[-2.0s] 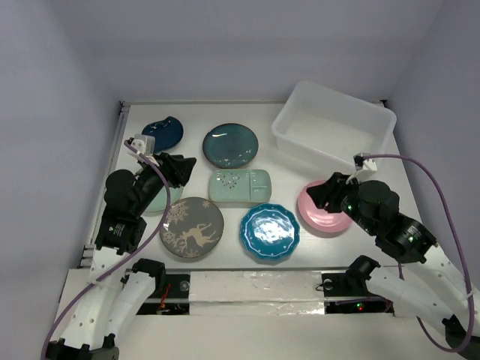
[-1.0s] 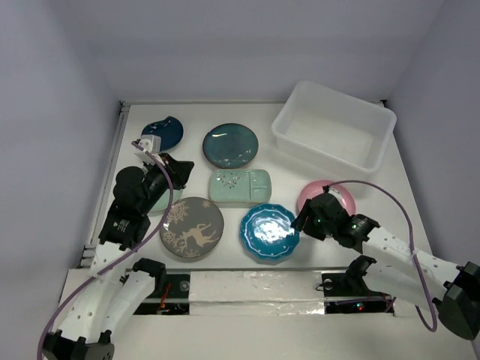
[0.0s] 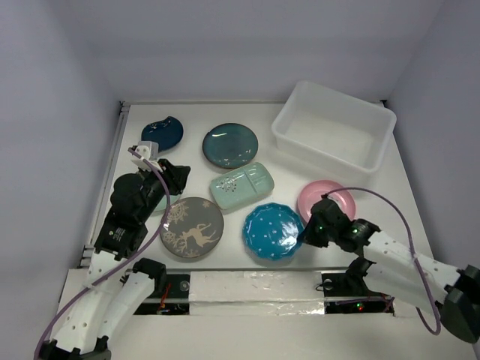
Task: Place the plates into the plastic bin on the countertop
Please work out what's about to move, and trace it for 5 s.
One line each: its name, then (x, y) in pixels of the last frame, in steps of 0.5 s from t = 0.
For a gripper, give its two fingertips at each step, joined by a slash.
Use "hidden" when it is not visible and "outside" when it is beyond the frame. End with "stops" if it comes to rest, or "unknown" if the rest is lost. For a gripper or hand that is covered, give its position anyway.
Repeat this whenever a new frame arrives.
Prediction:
blue polka-dot plate: (273, 232) (279, 171) (324, 112) (326, 128) (320, 135) (318, 136) stops
mint rectangular divided plate: (242, 186) (242, 186) (242, 186) (242, 186) (242, 186) (242, 186) (242, 186) (242, 186) (243, 185) (251, 180) (281, 143)
robot's right gripper: (297, 239)/(297, 239) (303, 167)/(303, 167) (351, 122)/(351, 122) (344, 139)/(344, 139) (340, 138)/(344, 141) (349, 123)/(349, 123) (283, 183)/(291, 187) (263, 186)/(270, 193) (268, 187)/(268, 187) (279, 179)/(279, 179) (328, 119)/(328, 119)

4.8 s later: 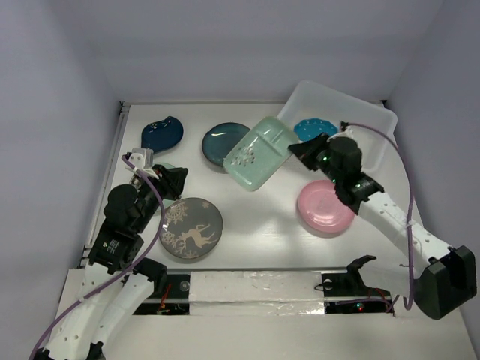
mint rectangular divided plate: (261, 154) (310, 128) (327, 123) (324, 131) (324, 135) stops
grey reindeer plate: (191, 228) (191, 228) (191, 228) (191, 228) (191, 228) (191, 228) (191, 228) (191, 228) (190, 229) (199, 228) (250, 186)
robot's right gripper: (292, 145)/(292, 145) (356, 113)/(356, 113) (352, 127)/(352, 127) (347, 139)/(347, 139) (344, 131)/(350, 143) (352, 112)/(358, 121) (234, 179)/(239, 179) (218, 216)/(227, 216) (212, 222)/(215, 222) (219, 223)/(219, 223) (258, 170)/(258, 170)

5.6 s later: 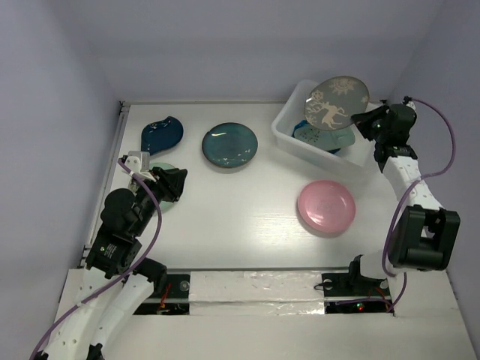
grey reindeer plate: (337, 103) (335, 124) (333, 133) (334, 137) stops
pink plate: (326, 206) (326, 206) (326, 206) (326, 206) (326, 206) (326, 206) (326, 206) (327, 208) (319, 186) (329, 116) (326, 127)
robot's left gripper: (179, 168)/(186, 169) (179, 168)/(186, 169) (180, 168)/(187, 169) (182, 169)/(188, 169) (194, 169)/(198, 170) (255, 186)/(259, 187) (293, 192)/(301, 194) (300, 196)/(302, 197) (288, 181)/(290, 181) (298, 99)/(300, 98) (301, 116)/(310, 115)
robot's right gripper: (353, 115)/(353, 116) (352, 134)/(352, 134) (348, 136)/(352, 144) (360, 124)/(372, 143) (343, 135)/(343, 135) (328, 146)/(333, 147) (331, 150)/(337, 151) (332, 150)/(338, 151) (336, 152)/(342, 153) (356, 155)/(362, 156) (358, 155)/(365, 156)

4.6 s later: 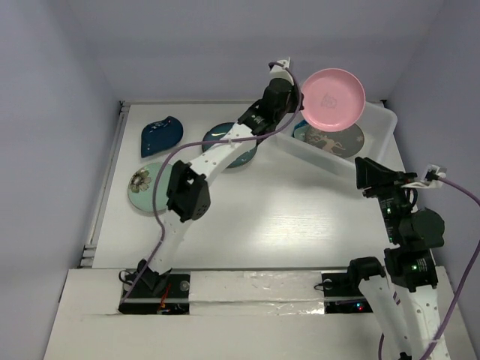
pink plate: (332, 100) (326, 127) stops
mint flower plate: (155, 187) (155, 187) (155, 187) (155, 187) (155, 187) (155, 187) (155, 187) (172, 195) (248, 135) (334, 126) (329, 128)
robot's left gripper: (301, 95)/(303, 95) (302, 114)/(314, 113) (273, 122)/(280, 121) (222, 155)/(225, 155) (175, 165)/(184, 164) stops
robot's right gripper: (359, 155)/(365, 156) (357, 155)/(364, 156) (338, 151)/(338, 151) (264, 174)/(264, 174) (197, 181)/(203, 182) (175, 190)/(182, 192) (176, 193)/(177, 193) (194, 197)/(194, 197) (284, 133)/(284, 133) (346, 139)/(346, 139) (350, 126)/(358, 140)

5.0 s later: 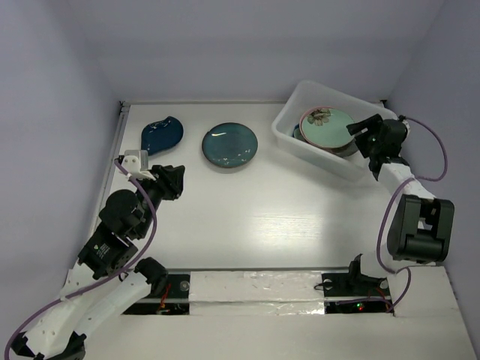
dark teal round plate: (229, 145) (229, 145) (229, 145) (229, 145) (231, 144) (231, 146) (232, 148) (262, 123) (312, 114) (331, 122) (322, 126)
robot's left gripper: (172, 165)/(183, 165) (188, 165)/(191, 165) (205, 170)/(213, 168) (206, 170)/(216, 163) (212, 161)/(219, 154) (216, 154)/(217, 153) (206, 156)/(208, 155) (240, 129)/(242, 128) (287, 118)/(289, 117) (312, 120)/(317, 116) (298, 127)/(310, 122)
robot's right gripper: (350, 126)/(358, 140) (353, 142)/(353, 142) (327, 151)/(328, 151) (320, 157)/(321, 157) (317, 157)/(318, 157) (316, 158)/(317, 158) (318, 157)/(322, 157) (332, 158)/(332, 158) (345, 157)/(345, 157) stops

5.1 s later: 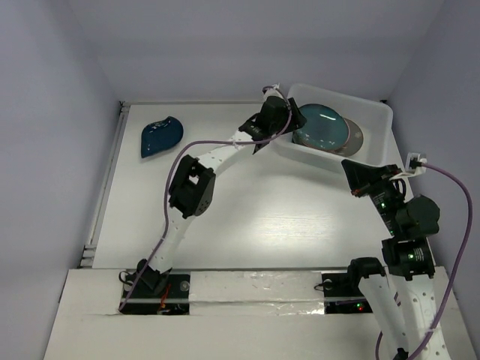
navy leaf-shaped plate: (161, 137) (161, 137) (161, 137) (161, 137) (162, 136) (167, 136) (171, 141) (174, 142) (205, 132) (273, 105) (315, 107)
robot's left gripper: (292, 123)/(305, 119) (263, 109)/(271, 107) (171, 145)/(177, 135) (169, 159)/(173, 145) (170, 153)/(173, 141) (160, 150)/(160, 148) (158, 159)/(161, 153) (164, 152)/(165, 150) (179, 149)/(180, 147) (254, 110)/(256, 108) (309, 120)/(311, 119)
robot's right gripper: (344, 158)/(344, 158) (345, 159)/(345, 159) (330, 160)/(330, 160) (324, 160)/(325, 160) (321, 160)/(321, 160) (318, 162)/(319, 161) (319, 162)/(319, 162) (318, 163)/(318, 162) (319, 162)/(319, 162) (327, 160)/(327, 160) (332, 163)/(332, 163)

